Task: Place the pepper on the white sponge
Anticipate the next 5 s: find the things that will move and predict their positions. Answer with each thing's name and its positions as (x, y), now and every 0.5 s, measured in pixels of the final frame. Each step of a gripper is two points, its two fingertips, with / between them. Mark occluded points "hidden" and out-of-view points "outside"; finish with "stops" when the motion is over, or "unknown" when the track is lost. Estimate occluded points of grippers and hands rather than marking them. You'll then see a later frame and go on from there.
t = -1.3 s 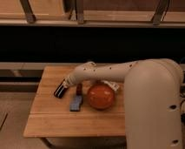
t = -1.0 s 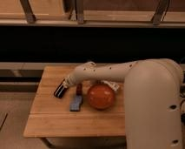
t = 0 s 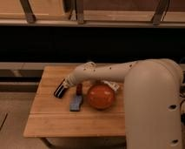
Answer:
robot's right gripper: (61, 87)/(66, 84) (61, 87)/(66, 84) (61, 87)/(65, 84) (71, 83)/(76, 81) (73, 81)/(77, 78) (69, 84)/(82, 76) (67, 86)/(83, 79) (67, 87)/(83, 81) (67, 89)/(82, 85) (68, 90)/(83, 86) (71, 91)/(81, 88)

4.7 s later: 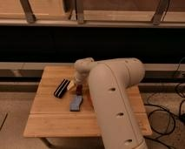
dark red pepper: (79, 88) (79, 88) (81, 89) (78, 91) (75, 90) (77, 91) (78, 95) (76, 99) (74, 100) (70, 100) (67, 101)
robot's right gripper: (69, 91)/(83, 87) (73, 90)/(79, 88) (75, 89)/(76, 89) (74, 89)/(75, 88) (69, 85)/(70, 85) (70, 85)/(71, 85) (72, 91)/(73, 90) (67, 96)/(68, 95) (63, 98)/(70, 94) (60, 100)/(73, 91) (60, 100)/(74, 91)

